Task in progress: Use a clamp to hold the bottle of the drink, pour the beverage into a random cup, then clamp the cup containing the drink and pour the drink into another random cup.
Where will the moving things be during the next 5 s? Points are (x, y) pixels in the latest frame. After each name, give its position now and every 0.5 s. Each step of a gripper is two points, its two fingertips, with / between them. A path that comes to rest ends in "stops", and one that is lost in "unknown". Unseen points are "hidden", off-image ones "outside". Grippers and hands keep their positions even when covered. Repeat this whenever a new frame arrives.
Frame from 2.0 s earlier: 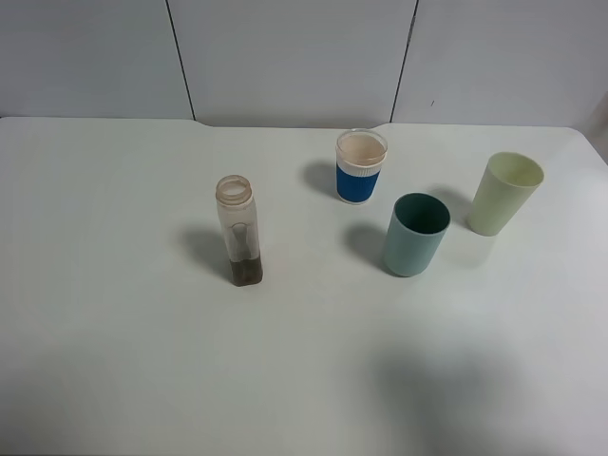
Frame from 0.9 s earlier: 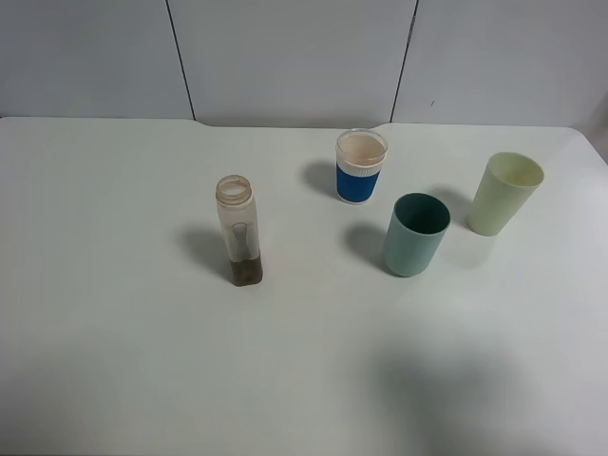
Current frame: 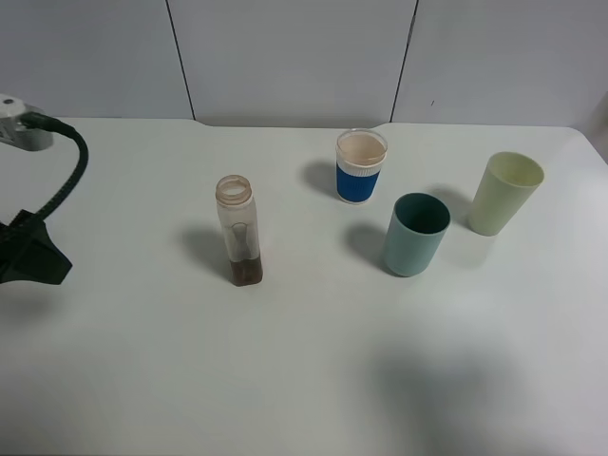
black robot gripper: (68, 260)/(72, 266) (154, 290)/(158, 296) (200, 303)/(204, 309) (214, 283)/(227, 294) (197, 276)/(236, 293) (177, 272)/(244, 295) (176, 251)/(255, 278) (190, 244)/(268, 265) (201, 237)/(278, 253) (197, 237)/(276, 246) (195, 242)/(274, 247)

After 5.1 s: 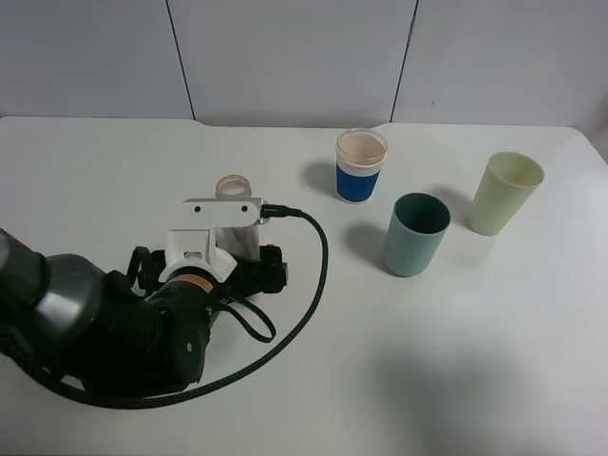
clear drink bottle with pink label: (240, 233) (240, 233) (231, 229) (228, 227) (220, 211) (206, 181) (199, 108) (264, 98) (313, 130) (360, 160) (368, 171)
black robot gripper: (195, 243)/(274, 248) (200, 238)/(277, 242) (204, 239)/(260, 239) (206, 238)/(252, 240) (198, 217)/(242, 227) (183, 182)/(226, 200) (178, 111)/(225, 135) (242, 85)/(276, 126) (291, 113)/(314, 157) (338, 141)/(351, 187) (350, 148)/(355, 195)

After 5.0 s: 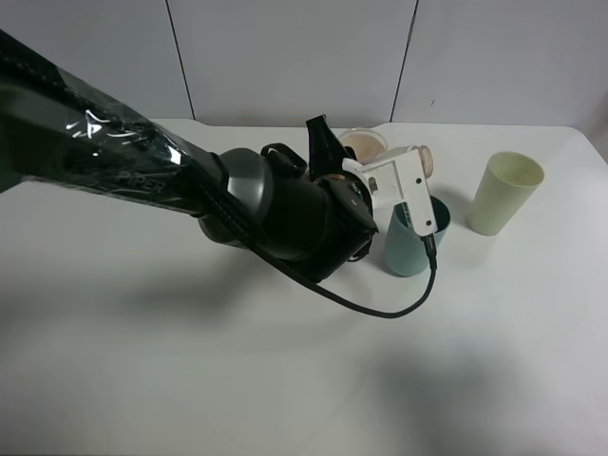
clear drink bottle with pink label: (368, 171) (370, 160) (371, 152) (373, 151) (372, 157) (370, 150) (370, 143) (370, 139) (371, 135) (375, 132) (378, 130)
black robot gripper: (350, 148)/(355, 195) (354, 136)/(355, 183) (357, 127)/(355, 174) (362, 127)/(356, 172) (366, 135)/(355, 176) (364, 128)/(352, 169) (365, 120)/(352, 161) (366, 117)/(351, 157) (368, 114)/(350, 153) (373, 111)/(353, 150) (377, 110)/(356, 148)

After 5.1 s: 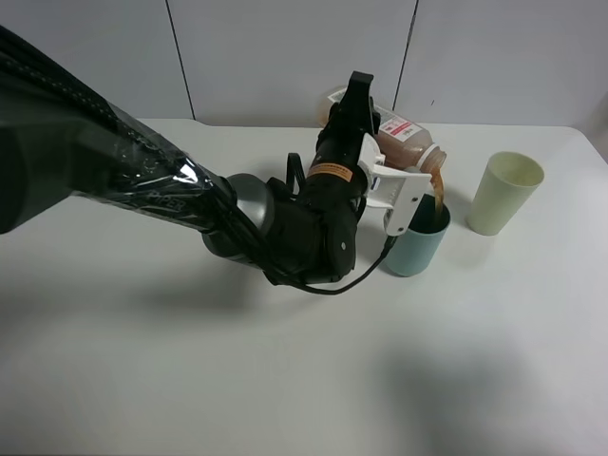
clear drink bottle with pink label: (379, 130) (378, 128) (377, 128) (376, 126) (385, 124) (389, 124) (393, 123) (394, 123) (388, 112) (354, 78) (286, 84)
black robot gripper: (377, 110)/(356, 147) (377, 108)/(355, 146) (377, 108)/(354, 145) (376, 106)/(353, 143) (386, 105)/(361, 140) (391, 105)/(364, 138) (397, 105)/(367, 137) (396, 104)/(367, 137) (381, 90)/(365, 130) (328, 55)/(353, 107) (252, 73)/(307, 114)

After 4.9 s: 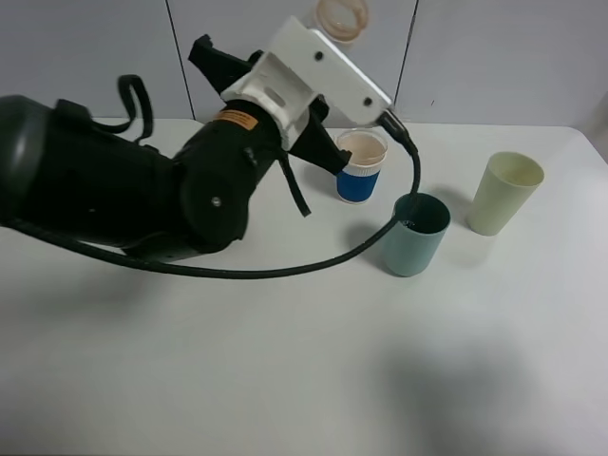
clear drink bottle with pink label: (300, 77) (239, 108) (178, 139) (143, 173) (144, 201) stops
black robot gripper: (265, 63)/(321, 107) (212, 104)/(264, 136) (160, 146)/(206, 165) (131, 185)/(173, 197) (133, 211)/(173, 224) (133, 208)/(174, 221) (130, 206)/(178, 223) (121, 200)/(194, 229) (105, 206)/(180, 232) (43, 146)/(107, 168) (0, 103)/(56, 122)

